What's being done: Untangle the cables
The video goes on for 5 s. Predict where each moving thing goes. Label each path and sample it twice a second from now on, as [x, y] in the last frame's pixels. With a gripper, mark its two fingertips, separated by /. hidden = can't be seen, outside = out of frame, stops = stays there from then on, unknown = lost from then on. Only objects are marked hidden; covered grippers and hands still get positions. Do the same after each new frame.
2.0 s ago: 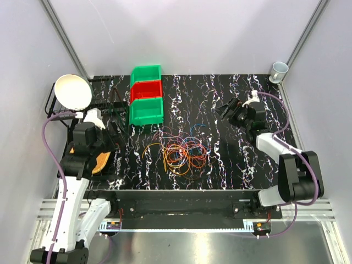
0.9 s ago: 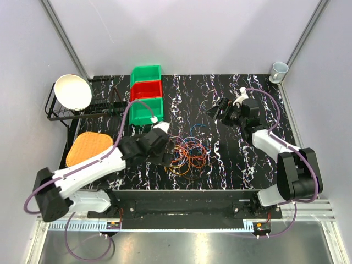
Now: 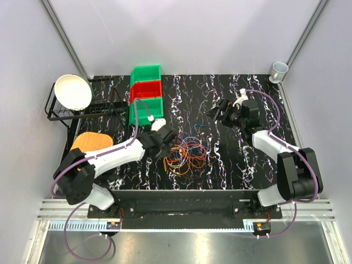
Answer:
white cable: [181, 150] [181, 149] [181, 145] [180, 136] [178, 116] [178, 129] [183, 134] [189, 132] [188, 129] [188, 127] [187, 126]
pink cable: [184, 145] [184, 145] [186, 144] [190, 140] [196, 137] [198, 143] [199, 146] stops
thin brown cable: [182, 152] [182, 152] [184, 151] [188, 148] [194, 143] [196, 146] stops
left gripper: [168, 152]/[175, 140] [165, 146]/[170, 140] [166, 132]/[169, 131] [170, 111]/[173, 110] [173, 96]/[175, 95] [173, 118]/[175, 117] [175, 126]/[178, 125] [177, 124]/[180, 123] [177, 120]/[180, 119] [177, 116]/[179, 114] [176, 113]/[178, 112]
right gripper: [205, 113]/[214, 120] [205, 114]/[214, 121] [205, 115]/[213, 122] [204, 115]/[213, 122] [205, 115]/[214, 122] [208, 112]/[217, 121] [201, 119]/[212, 128] [191, 128]/[206, 137] [183, 133]/[198, 141] [178, 133]/[191, 142] [179, 131]/[183, 135]

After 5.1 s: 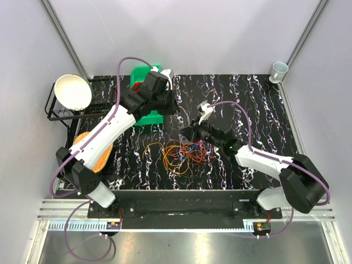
white cable: [186, 125] [189, 118] [189, 113] [187, 118] [185, 125] [180, 127] [168, 108] [159, 79] [149, 78] [147, 90] [149, 92]
left gripper: [175, 113]/[178, 111] [173, 126]/[172, 107] [175, 144]/[183, 132] [181, 142]/[187, 131] [177, 139]/[181, 134] [174, 132]/[176, 130] [168, 110]/[170, 109] [156, 83]/[158, 82] [147, 79]/[149, 79] [145, 94]/[148, 93] [146, 95]/[148, 94]
right gripper: [179, 131]/[182, 133] [182, 120]/[185, 122] [181, 115]/[183, 117] [182, 116]/[185, 119] [182, 113]/[189, 118] [192, 111]/[200, 117] [209, 114]/[214, 119] [208, 117]/[212, 121] [207, 117]/[212, 121] stops

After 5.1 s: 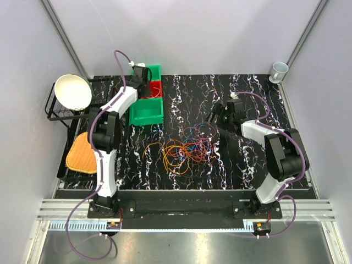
left gripper: [146, 95]/[149, 94] [145, 92]/[148, 90] [144, 94]/[151, 91] [143, 94]/[151, 91] [142, 91]/[148, 89] [141, 90]/[145, 89] [141, 90]/[144, 89] [145, 95]/[147, 93] [144, 93]/[147, 92] [141, 89]/[144, 88] [139, 88]/[142, 86]

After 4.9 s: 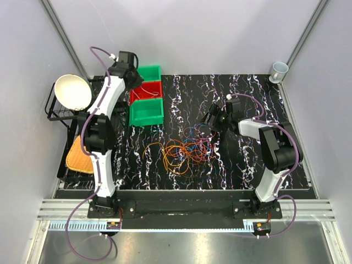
left gripper: [139, 86]/[141, 84] [140, 98]/[143, 97] [141, 92]/[144, 90] [143, 91]/[146, 89] [143, 94]/[146, 93] [146, 90]/[148, 88] [144, 92]/[151, 84] [162, 92]/[159, 67] [163, 143]/[167, 127] [166, 154]/[173, 141] [169, 149]/[173, 144]

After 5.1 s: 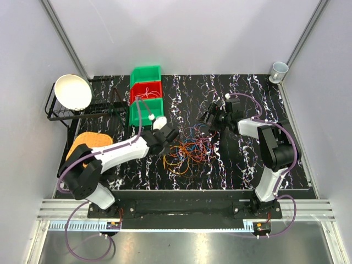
yellow cable: [171, 157] [172, 138] [172, 139] [173, 153] [174, 156] [174, 159] [172, 157] [172, 147] [171, 118] [163, 100] [152, 85]
orange cable: [187, 152] [190, 146] [189, 146] [183, 148] [181, 147] stops
left gripper: [170, 147]/[173, 145] [169, 128]/[171, 126] [168, 137]/[171, 135] [175, 144]/[177, 143] [174, 146]/[176, 144] [171, 144]/[174, 143] [167, 143]/[173, 140] [155, 149]/[165, 141] [139, 157]/[141, 143] [126, 158]/[128, 145] [114, 158]/[118, 145]
right gripper: [198, 120]/[206, 123] [198, 120]/[206, 123] [195, 119]/[206, 123] [191, 116]/[206, 122] [180, 132]/[190, 133] [177, 138]/[183, 140] [175, 140]/[177, 142] [174, 129]/[176, 131] [171, 100]/[173, 102] [163, 81]/[164, 82] [152, 62]/[154, 63]

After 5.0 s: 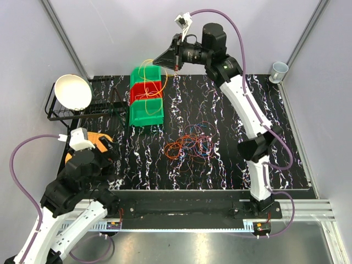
yellow cable: [152, 86] [149, 86] [147, 94] [146, 100] [144, 105] [144, 107] [144, 105] [145, 108] stops
right gripper: [152, 62]/[154, 63] [147, 67]/[149, 68] [143, 77]/[145, 78] [142, 87]/[144, 89] [139, 94]/[141, 96] [141, 97]/[143, 99] [143, 95]/[145, 97] [143, 97]/[147, 100] [140, 96]/[148, 101] [149, 100]/[158, 106] [159, 104]/[167, 111]

